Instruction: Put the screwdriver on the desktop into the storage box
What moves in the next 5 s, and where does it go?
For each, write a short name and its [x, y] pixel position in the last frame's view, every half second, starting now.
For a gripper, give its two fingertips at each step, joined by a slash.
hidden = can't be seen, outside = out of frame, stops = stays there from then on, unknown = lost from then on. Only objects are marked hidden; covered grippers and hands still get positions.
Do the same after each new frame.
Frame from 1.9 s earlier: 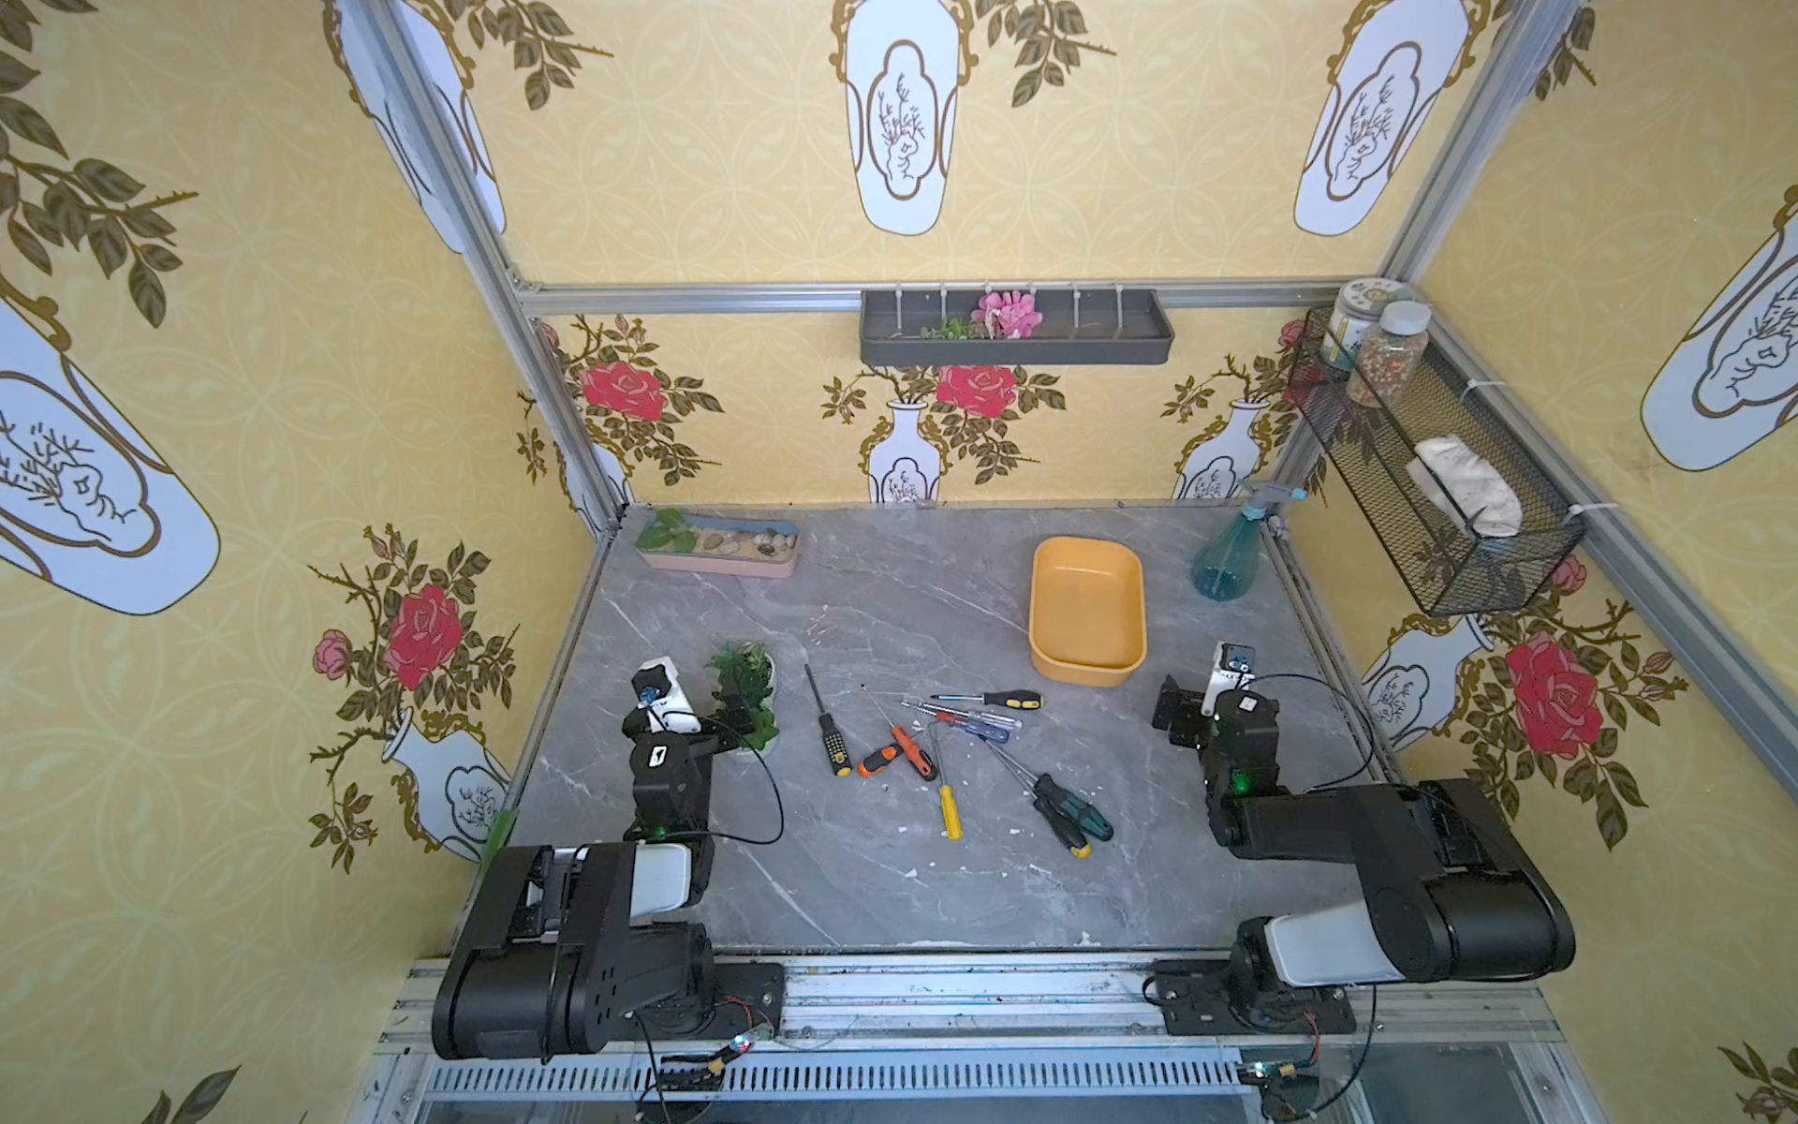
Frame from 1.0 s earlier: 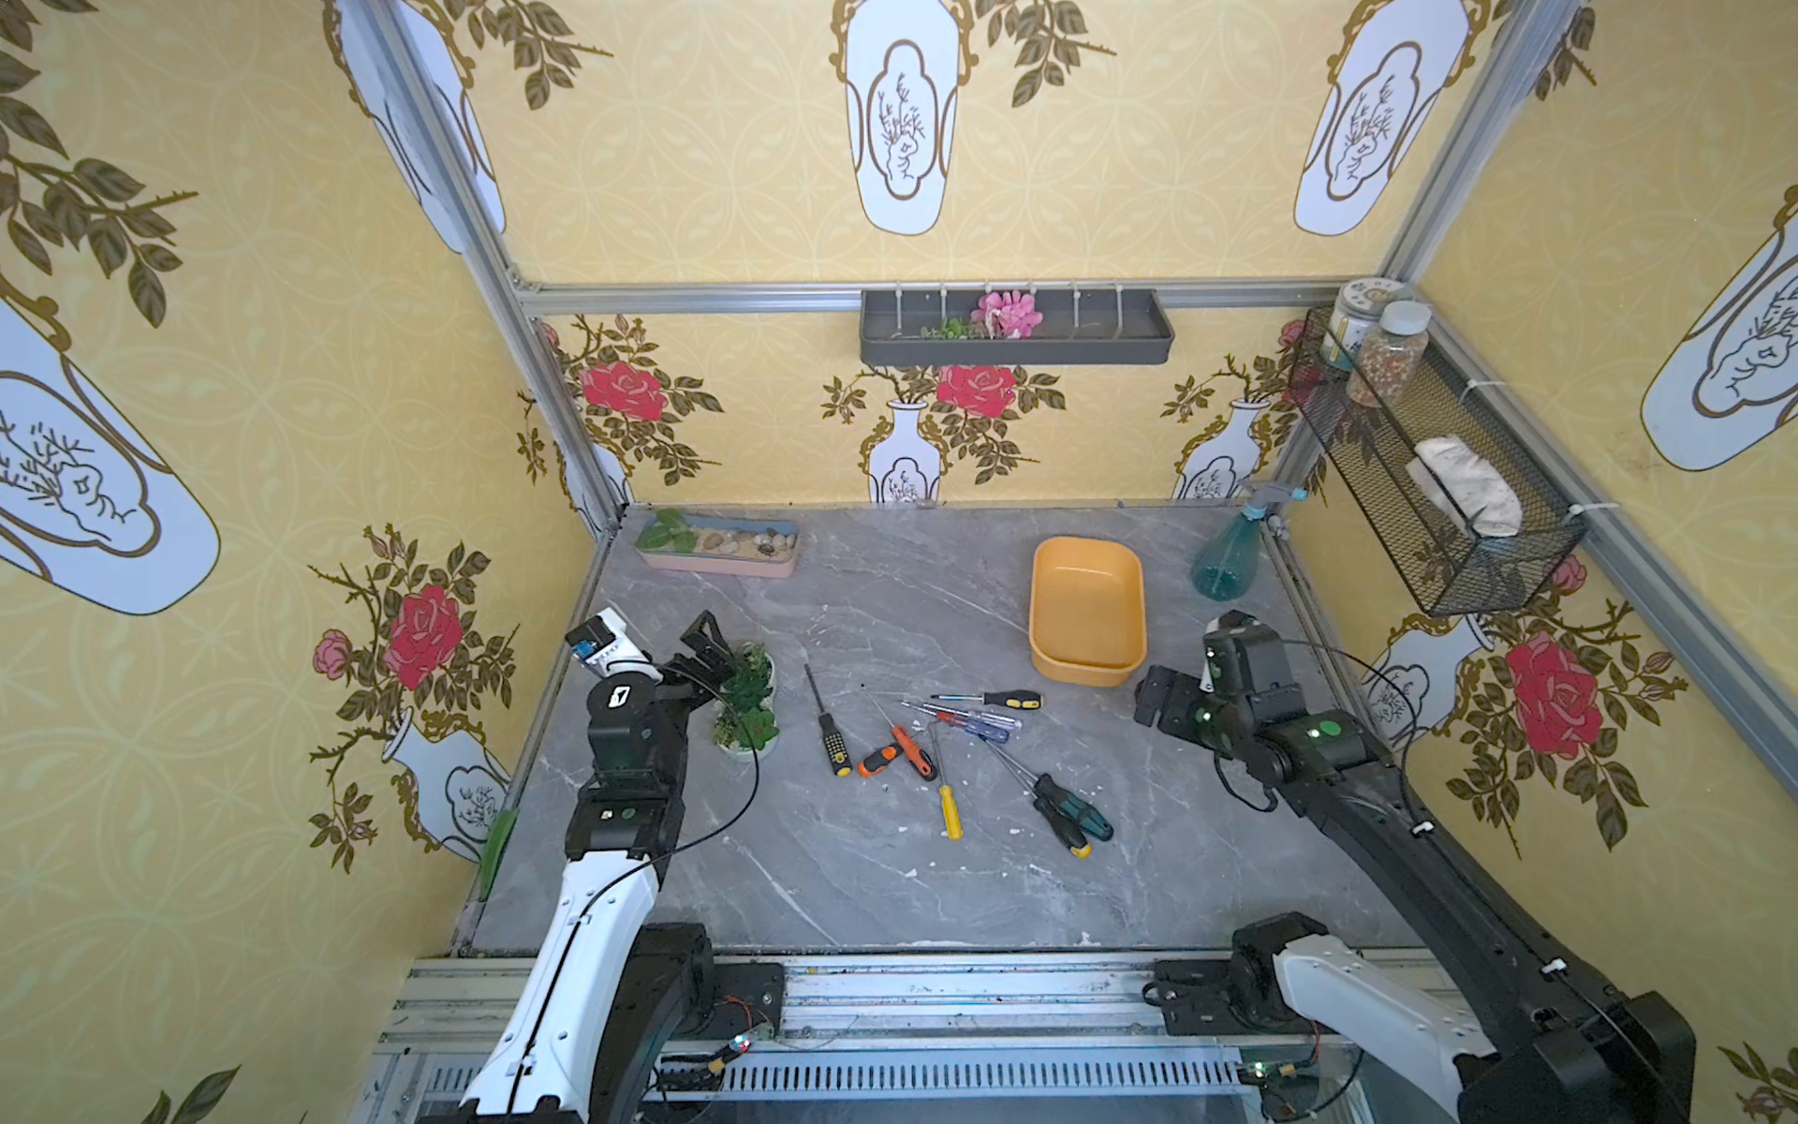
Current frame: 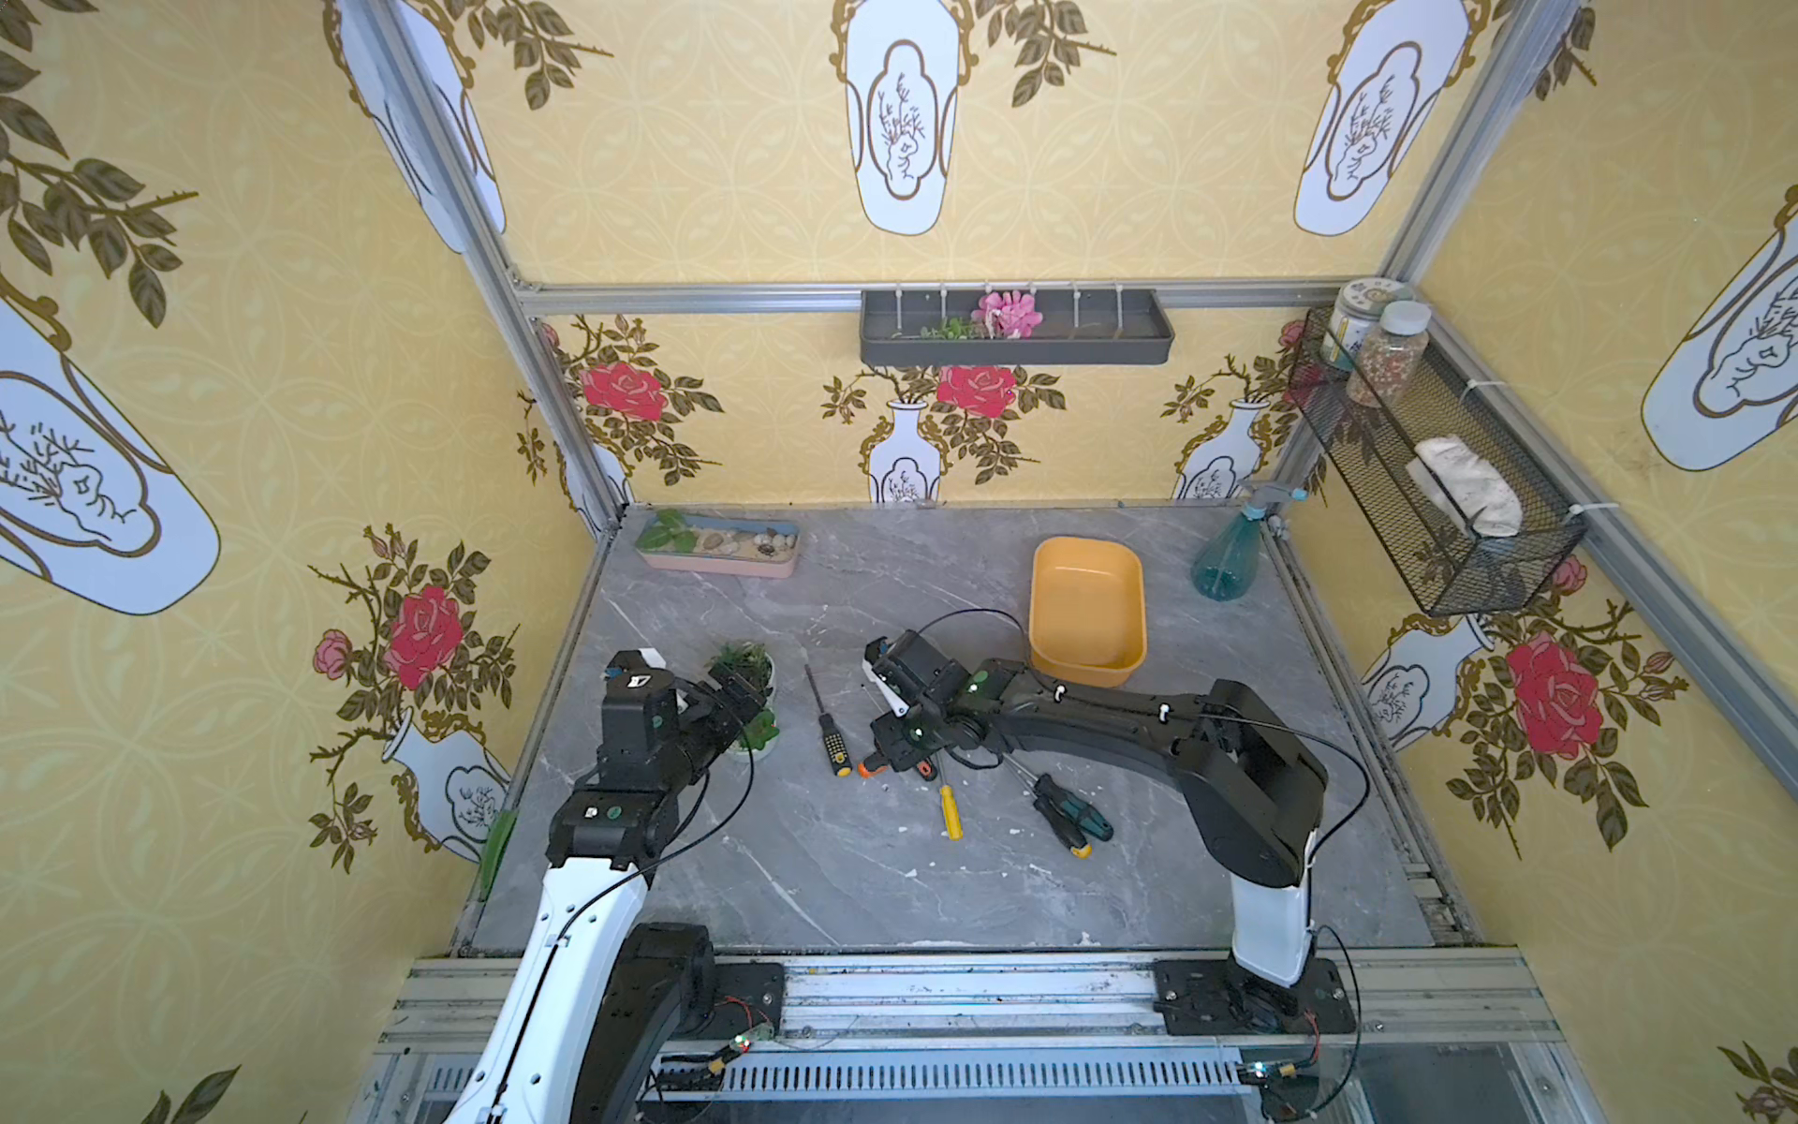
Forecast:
orange storage box: [1087, 610] [1087, 610] [1087, 610] [1087, 610] [1087, 610] [1087, 610] [1087, 610] [1087, 610] [1087, 610] [1061, 616] [1038, 626]
orange screwdriver with black end: [907, 745] [907, 745] [907, 745] [961, 675] [1052, 620] [1073, 622] [1084, 630] [1098, 632] [1101, 632] [1075, 636] [1054, 646]
robot's left gripper: [717, 719]/[759, 670] [721, 722]/[761, 673] [723, 722]/[763, 674] [728, 723]/[768, 674] [790, 739]/[833, 694] [809, 747]/[854, 703] [810, 747]/[857, 703] [808, 751]/[856, 707] [804, 757]/[852, 713] [802, 765]/[850, 720] [808, 780]/[857, 737]
robot's right gripper: [879, 746]/[908, 729] [883, 743]/[906, 731] [890, 738]/[901, 732] [912, 675]/[922, 672] [1069, 597]/[1079, 600] [1063, 617]/[1072, 619] [1050, 608]/[1089, 615] [1125, 611]/[1185, 626] [1123, 635]/[1152, 641] [1111, 649]/[1115, 649] [1076, 647]/[1109, 649]

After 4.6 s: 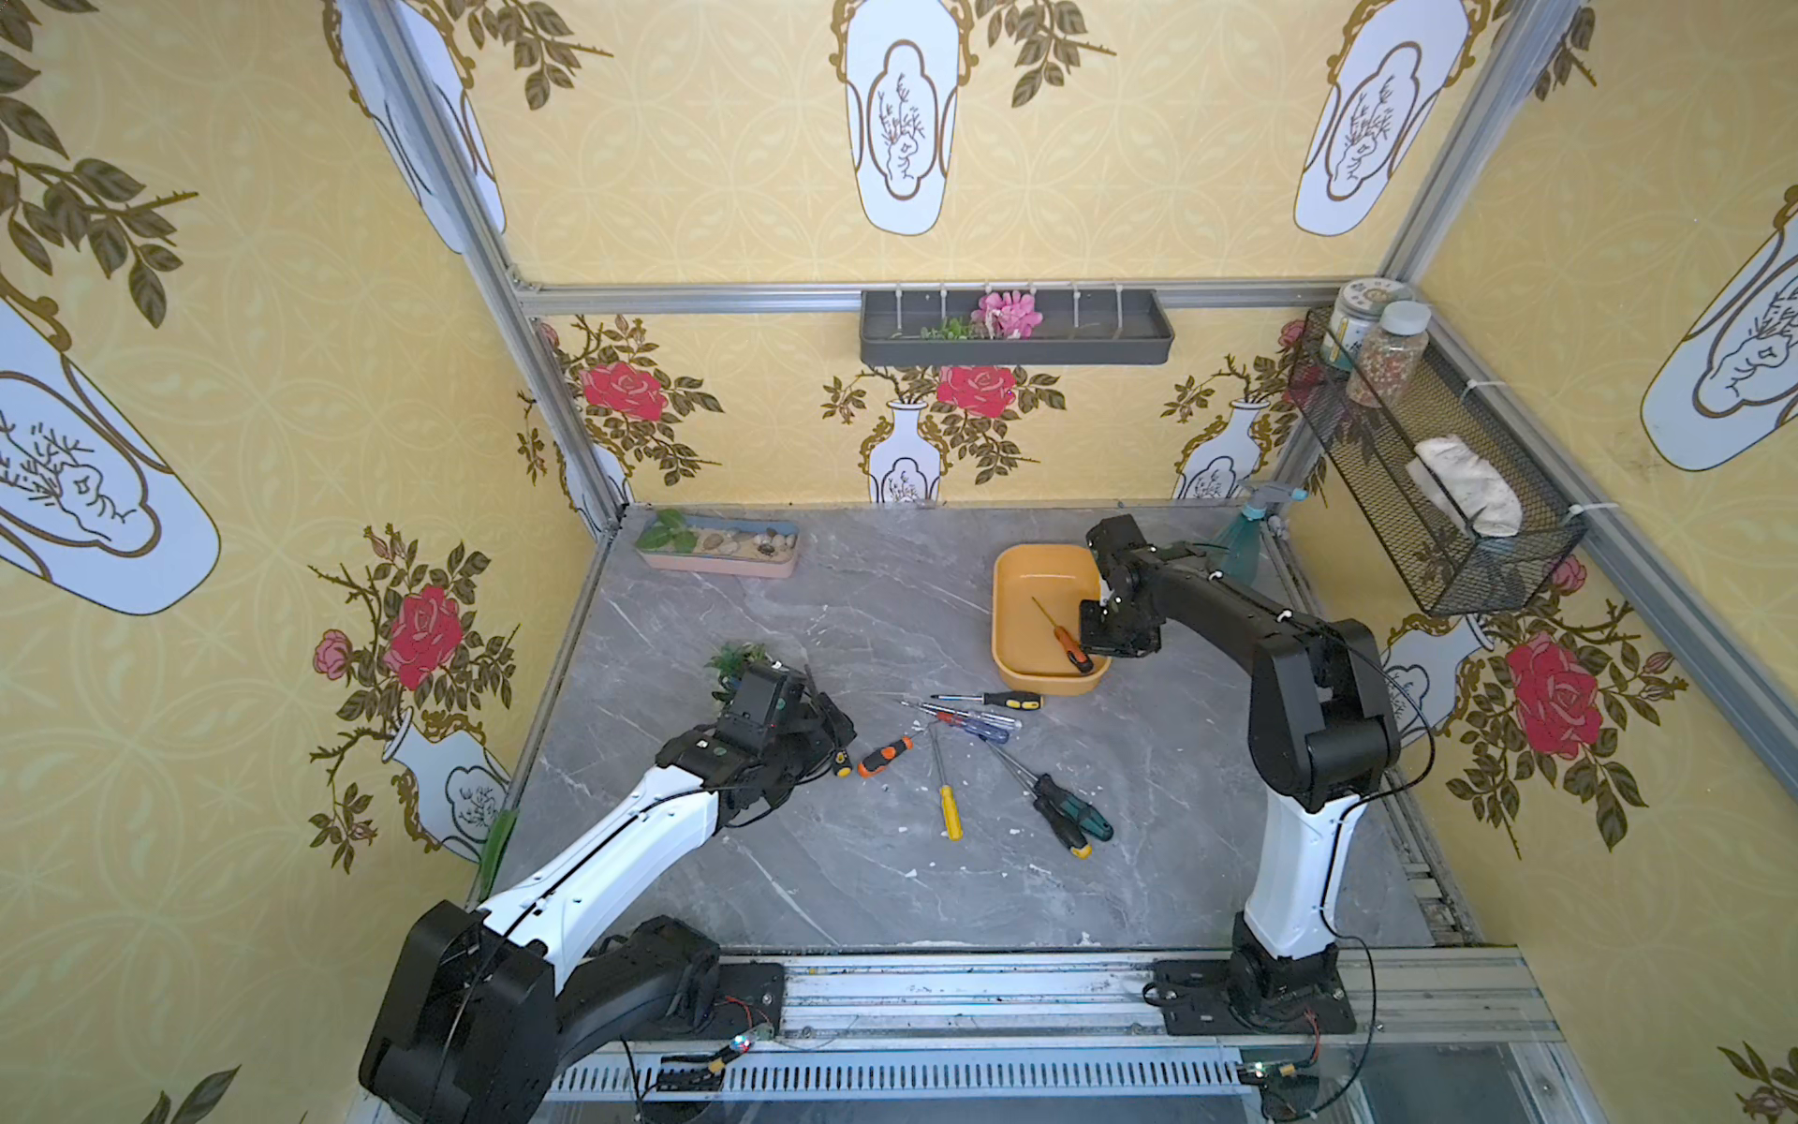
black screwdriver with yellow markings: [829, 728] [829, 728] [829, 728] [829, 728] [829, 728] hidden [1020, 627] [1014, 642] stops
robot's left gripper: [802, 768]/[850, 723] [808, 781]/[857, 740] [814, 764]/[863, 727] [821, 755]/[853, 737] [828, 741]/[841, 734] [971, 608]/[988, 604] [1018, 612]/[1035, 609] [1002, 652]/[1027, 649] [1005, 596]/[1038, 588] [882, 654]/[908, 635] [802, 701]/[822, 674]
robot's right gripper: [1101, 650]/[1105, 651] [1078, 624]/[1121, 627] [1134, 631]/[1206, 644] [1131, 655]/[1200, 677] [1133, 662]/[1198, 684] [1138, 661]/[1204, 685] [1141, 663]/[1207, 688] [1138, 671]/[1206, 698] [1084, 695]/[1147, 702] [938, 804]/[979, 791] [934, 815]/[965, 808]

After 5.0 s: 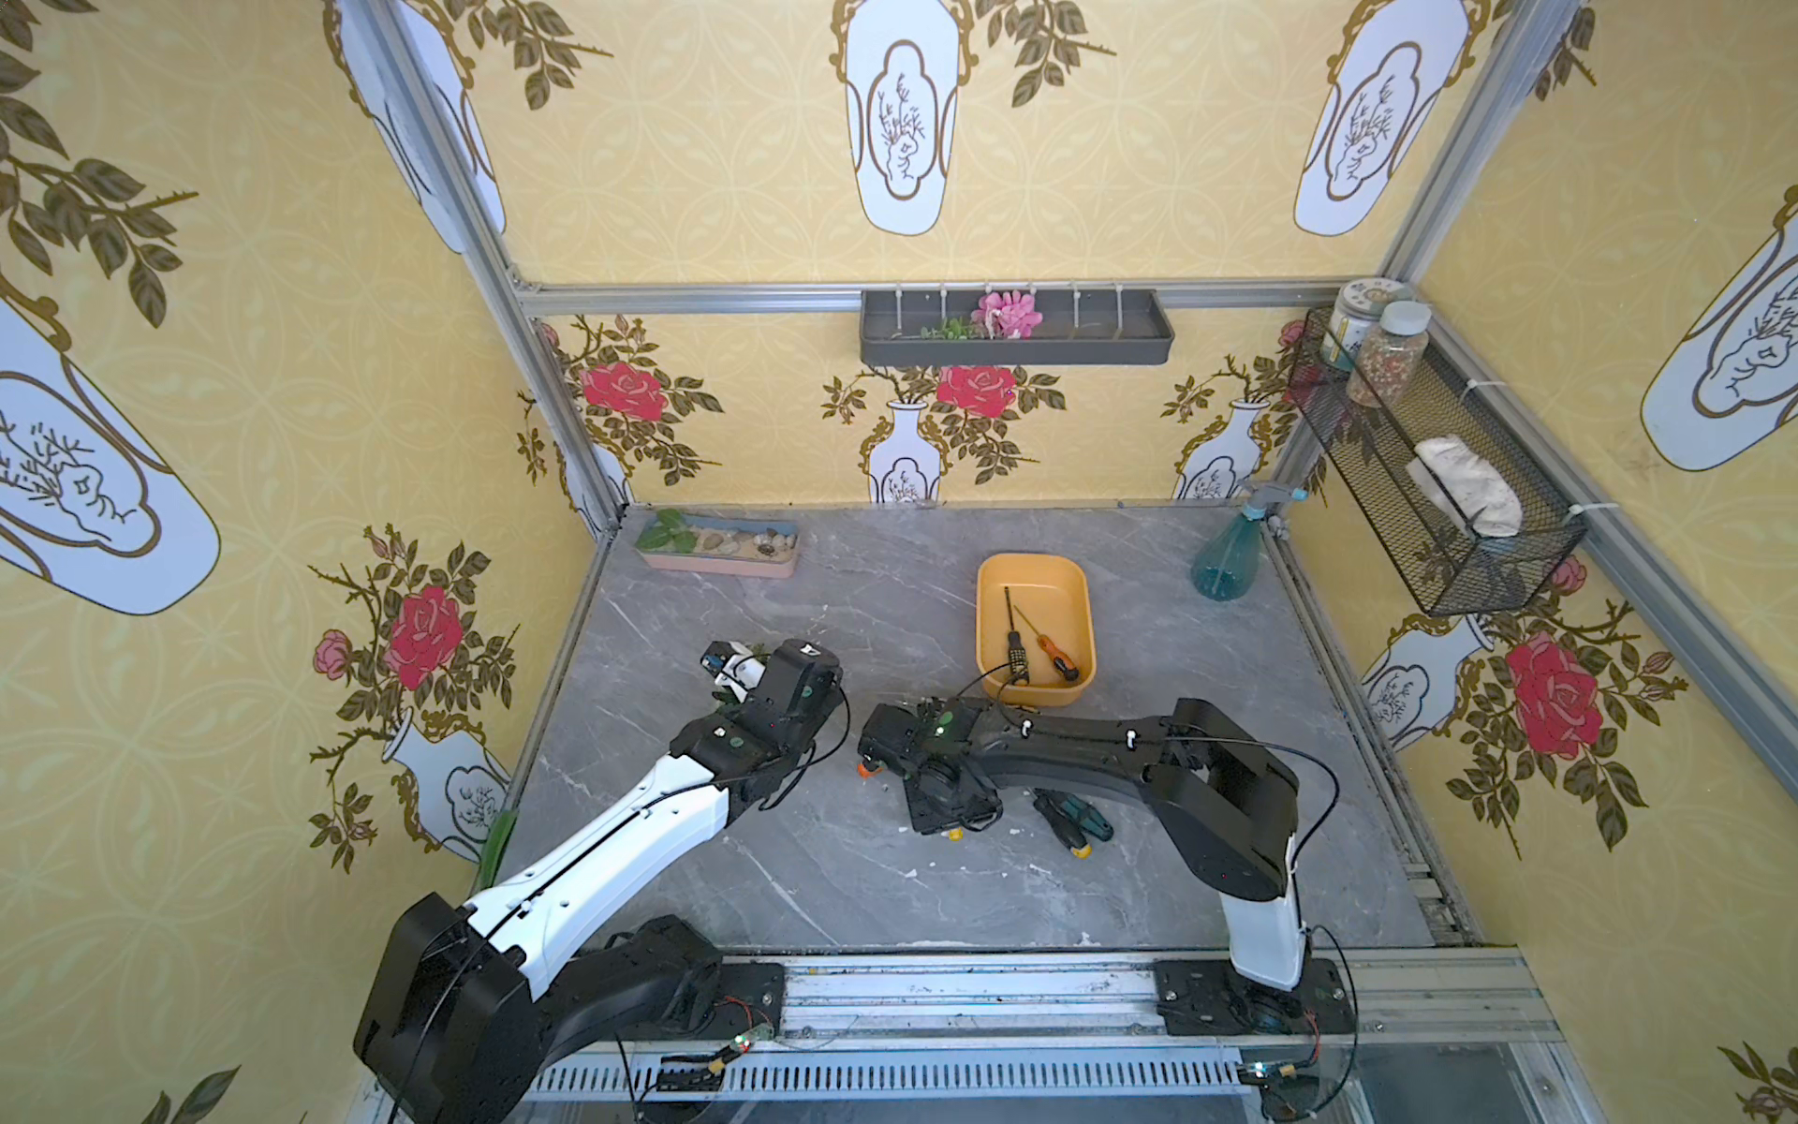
yellow screwdriver: [947, 792] [947, 792] [950, 784] [1003, 669] [1011, 640] stops
robot's left gripper: [800, 702]/[820, 675] [796, 710]/[816, 683] [795, 711]/[815, 684] [811, 703]/[835, 680] [836, 709]/[866, 692] [841, 719]/[878, 705] [862, 713]/[907, 716] [873, 744]/[910, 756] [877, 751]/[899, 762] [883, 753]/[895, 760] [858, 782]/[871, 787]
robot's right gripper: [935, 816]/[966, 809] [944, 815]/[960, 813] [947, 803]/[959, 801] [1011, 666]/[1023, 668] [1001, 645]/[1011, 647] [983, 647]/[1017, 652] [1036, 666]/[1080, 676] [1049, 683]/[1093, 695] stops

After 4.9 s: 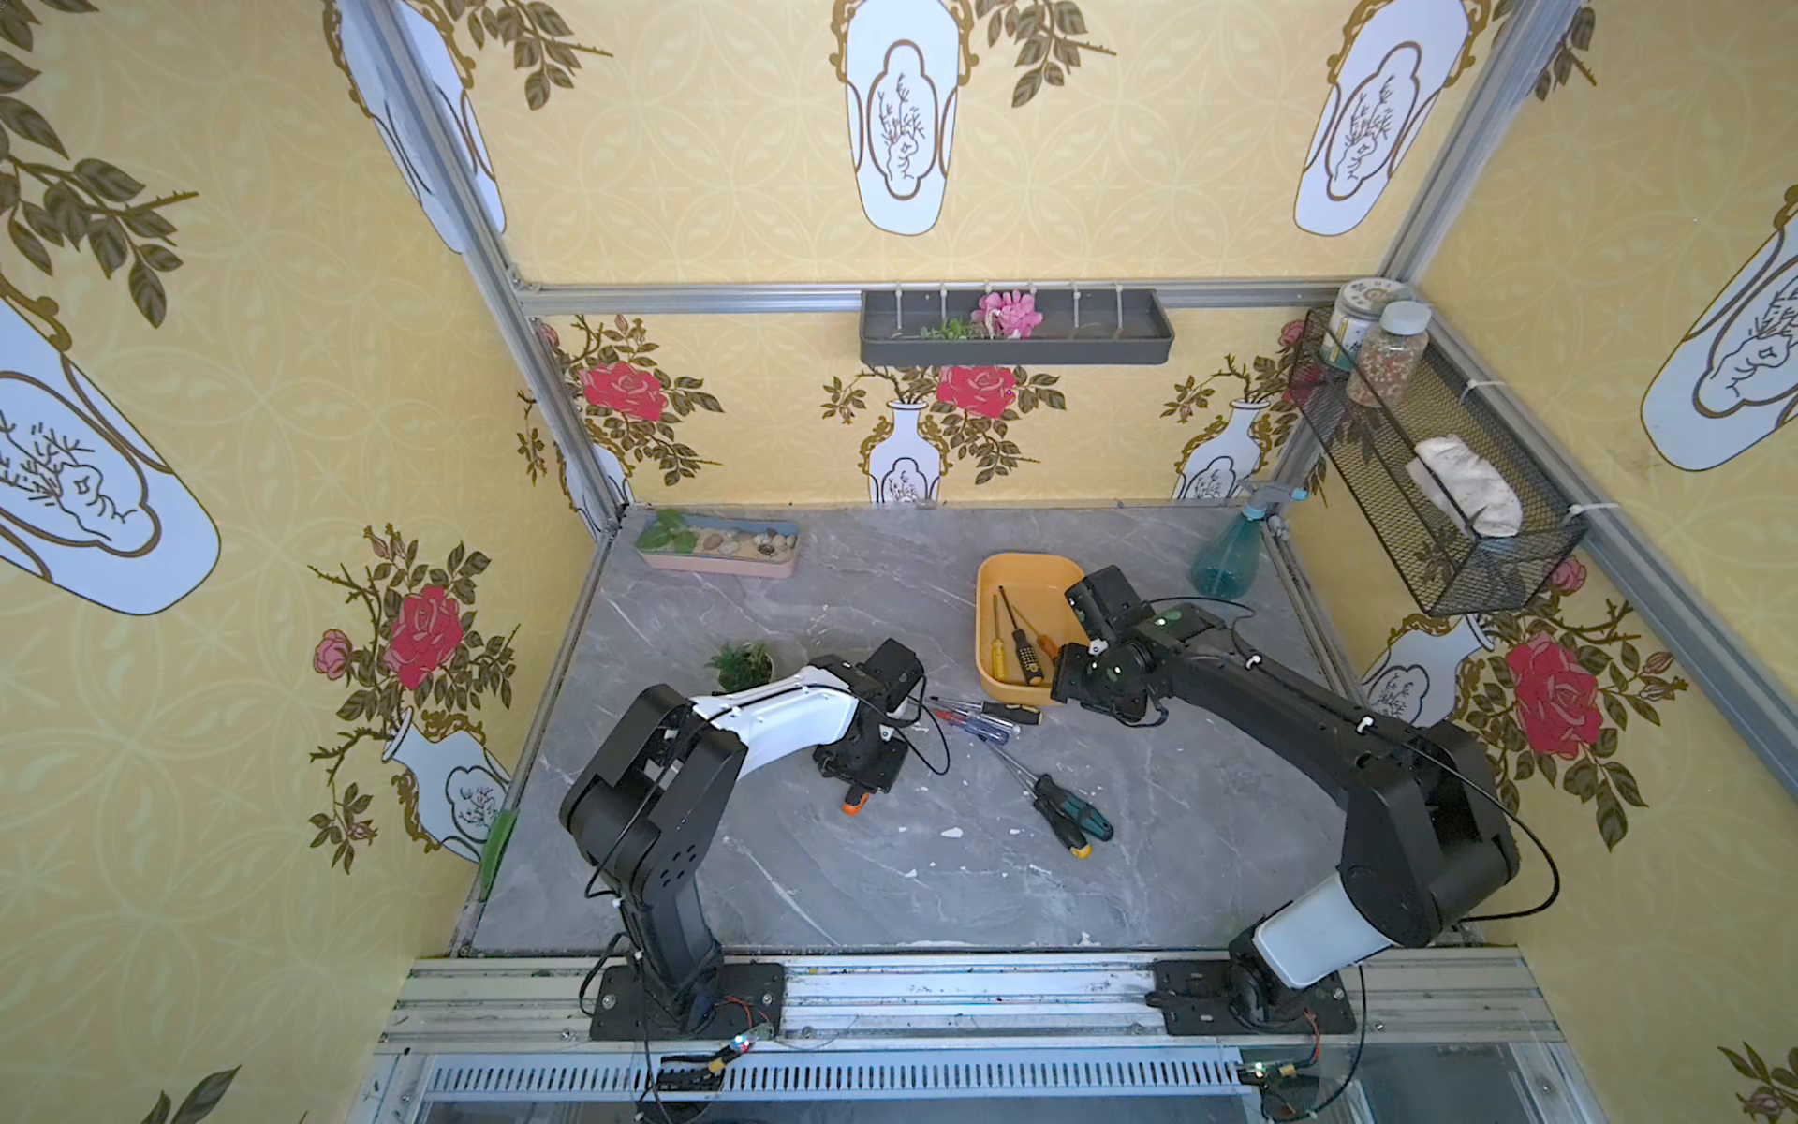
black screwdriver with orange ends: [868, 776] [903, 722] [979, 653] [1008, 645] stops
dark screwdriver with yellow cap: [1053, 815] [1053, 815] [1053, 815] [1053, 815] [1053, 815] [1053, 815] [1053, 815] [1052, 817] [1044, 823] [1033, 819] [1010, 782]
robot's left gripper: [862, 779]/[875, 784] [878, 727]/[893, 729] [1015, 620]/[1028, 618] [1009, 645]/[1022, 644] [1003, 618]/[1030, 615] [938, 631]/[963, 621] [892, 671]/[914, 654] [877, 672]/[899, 654] [869, 672]/[890, 654] [863, 673]/[884, 654] [824, 676]/[845, 655]
robot's right gripper: [1056, 690]/[1100, 702] [1073, 685]/[1117, 699] [1123, 677]/[1168, 697] [1130, 684]/[1175, 704] [1113, 696]/[1161, 712] [1023, 810]/[1068, 798] [1031, 831]/[1066, 821] [1032, 830]/[1063, 818] [1025, 824]/[1043, 816] [1024, 825]/[1038, 818] [989, 766]/[1004, 762]

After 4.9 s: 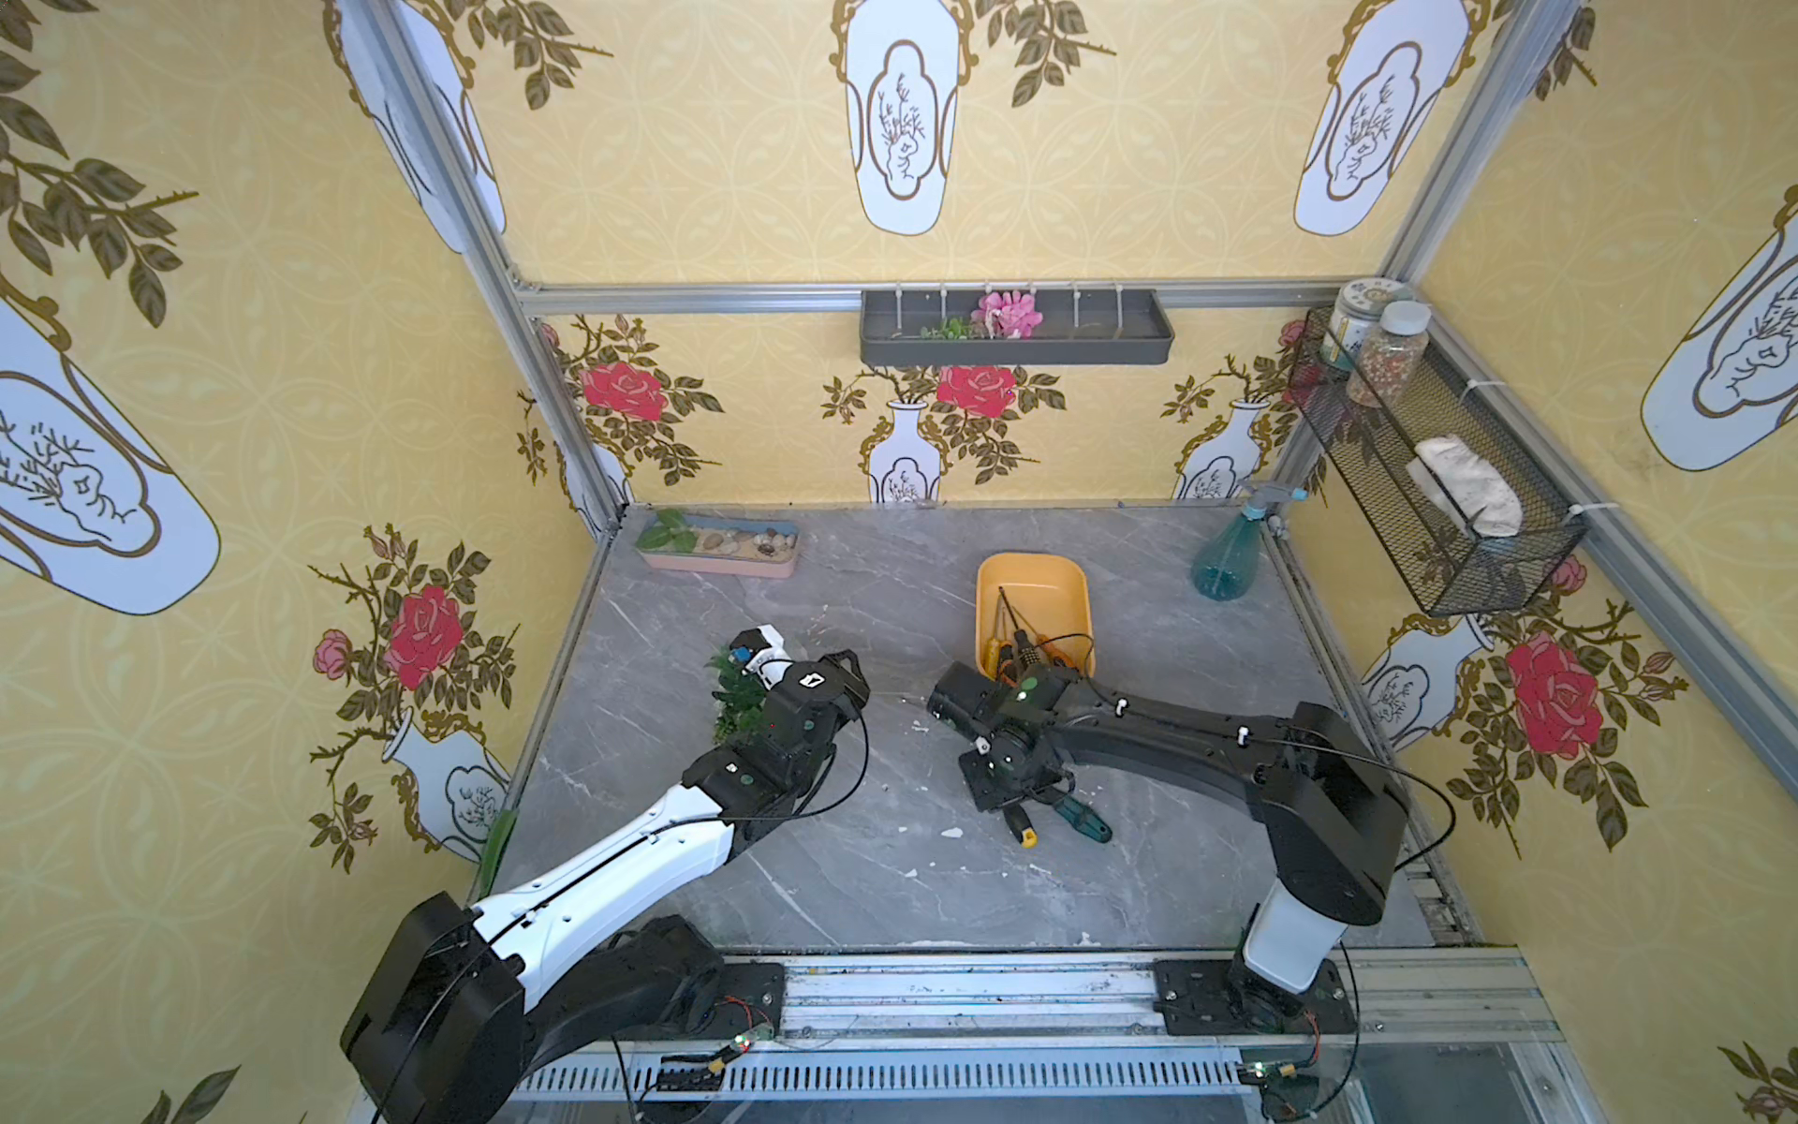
dark screwdriver with yellow cap: [1008, 801] [1016, 706] [1018, 630] [994, 635] stops
green screwdriver: [1059, 798] [1059, 798] [1059, 798] [1059, 798] [1059, 798] [1059, 798] [1055, 807] [1049, 812] [1049, 766] [1051, 708] [1053, 649]
robot's right gripper: [993, 795]/[1008, 789] [1033, 631]/[1047, 633] [1008, 630]/[1021, 632] [993, 631]/[1024, 636] [1023, 714]/[1059, 704] [1031, 801]/[1062, 787] [1033, 805]/[1055, 792] [1035, 809]/[1047, 801] [993, 772]/[1011, 764] [1033, 606]/[1051, 611] [1037, 618]/[1054, 622]

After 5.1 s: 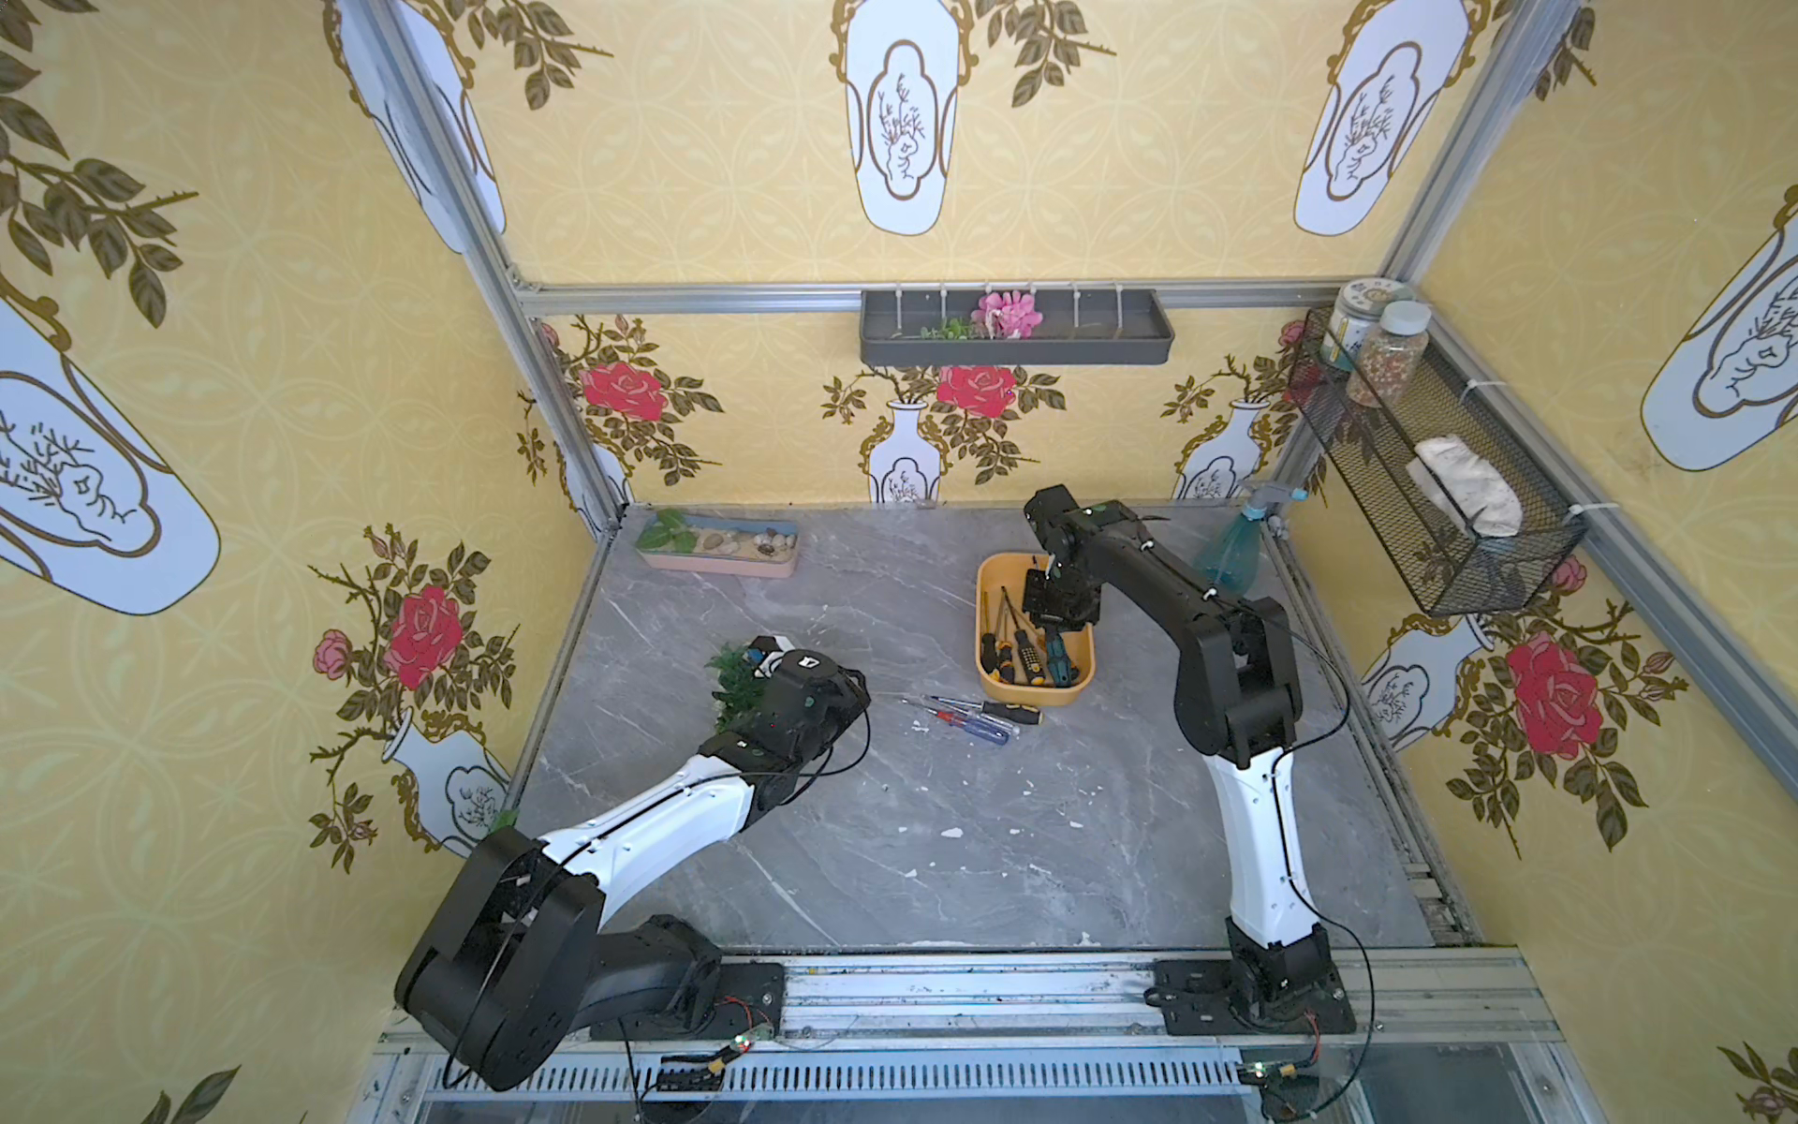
small red screwdriver: [944, 714] [944, 714] [944, 714] [942, 720] [950, 712] [972, 681] [994, 649] [1027, 638] [1025, 646] [1025, 649] hidden
small blue screwdriver: [975, 728] [975, 728] [975, 728] [973, 734] [977, 727] [990, 696] [1003, 666] [1032, 651] [1028, 656] [1028, 658] hidden
robot's right gripper: [1038, 624]/[1056, 627] [1013, 611]/[1053, 612] [936, 722]/[962, 706] [939, 729]/[959, 714] [946, 744]/[961, 731] [948, 746]/[957, 738] [984, 648]/[995, 645] [1013, 625]/[1024, 628] [1005, 623]/[1035, 630] [951, 704]/[979, 686] [964, 728]/[983, 710]

